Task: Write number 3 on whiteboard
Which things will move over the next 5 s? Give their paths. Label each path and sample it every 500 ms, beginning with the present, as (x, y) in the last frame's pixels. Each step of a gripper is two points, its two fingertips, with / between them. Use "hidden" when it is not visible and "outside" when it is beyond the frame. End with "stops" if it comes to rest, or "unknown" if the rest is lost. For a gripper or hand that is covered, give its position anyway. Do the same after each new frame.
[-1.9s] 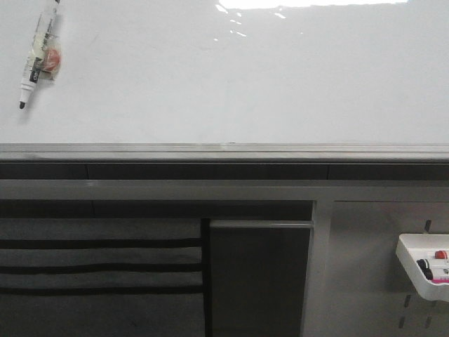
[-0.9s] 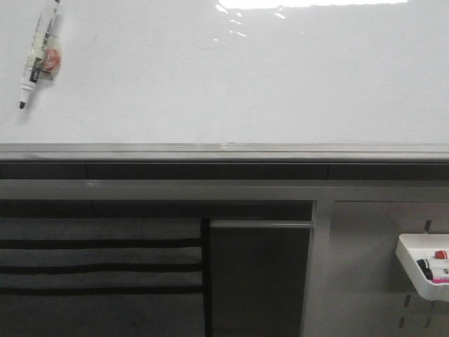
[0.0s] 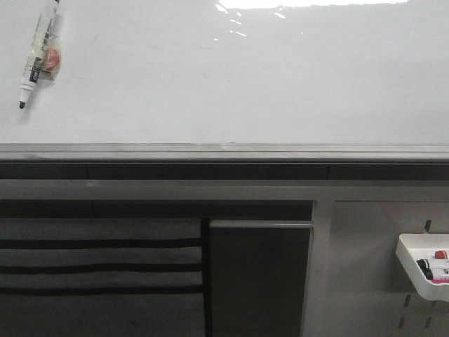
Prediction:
whiteboard marker with taped red magnet: (41, 52) (41, 52) (41, 52) (41, 52) (41, 52) (41, 52) (40, 52) (40, 51) (40, 51) (38, 51) (90, 51)
left gripper: outside outside outside outside outside outside outside outside (44, 86)/(56, 74) (35, 89)/(38, 67) (57, 108)/(53, 72)

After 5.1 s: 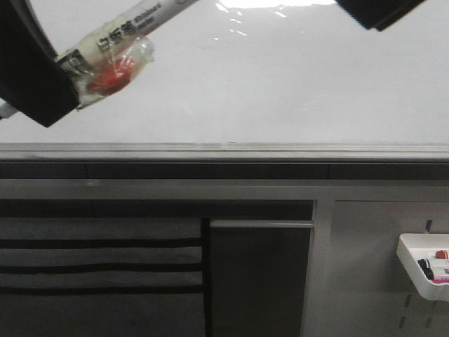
whiteboard marker with taped red magnet: (103, 51) (134, 47) (146, 46) (161, 40) (237, 9) (323, 15) (311, 11) (266, 23) (258, 59) (243, 89) (231, 78)
left gripper: (63, 112)/(58, 74) (87, 116)/(81, 69) (97, 118)/(90, 67) (97, 118)/(90, 67) outside outside outside outside outside outside outside
right gripper: (365, 22)/(380, 27) (244, 11)/(256, 14) (194, 12)/(206, 8) (193, 20)/(205, 7) outside (382, 10)/(379, 1) outside (263, 15)/(281, 18) (262, 39)/(280, 41) (245, 69)/(262, 72) outside

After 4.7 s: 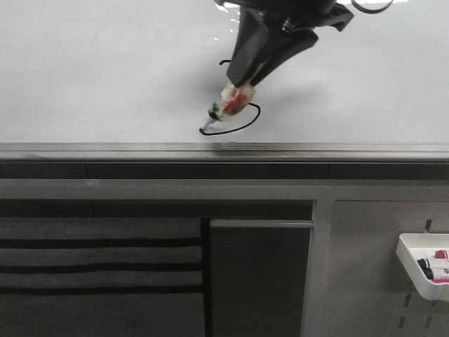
whiteboard marker with taped red magnet: (232, 99) (230, 64) (229, 29) (224, 16) (222, 17) (221, 16) (152, 15) (47, 25) (31, 52) (27, 62) (32, 65)
left gripper: outside outside (8, 25)/(17, 1) (115, 60)/(112, 17) (192, 77)/(179, 32) (194, 71)/(180, 35) (137, 61)/(123, 32) (51, 60)/(45, 39) (37, 89)/(48, 63) (34, 99)/(50, 71) (38, 94)/(48, 67)

